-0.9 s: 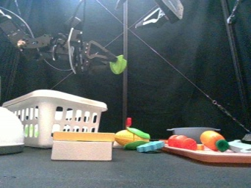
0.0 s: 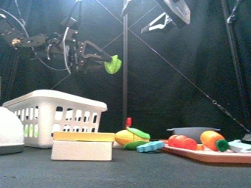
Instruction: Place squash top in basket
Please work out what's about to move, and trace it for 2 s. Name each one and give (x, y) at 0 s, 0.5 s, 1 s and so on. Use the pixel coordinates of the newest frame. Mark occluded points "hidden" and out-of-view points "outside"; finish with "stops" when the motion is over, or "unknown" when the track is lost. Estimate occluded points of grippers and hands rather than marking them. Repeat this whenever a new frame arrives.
green toy squash top: (113, 65) (98, 66) (82, 68) (70, 82) (60, 114)
robot's left gripper: (99, 58) (85, 58) (70, 61) (56, 75) (52, 80)
robot's right gripper: (140, 11) (146, 25) (149, 32) (149, 34) (150, 37)

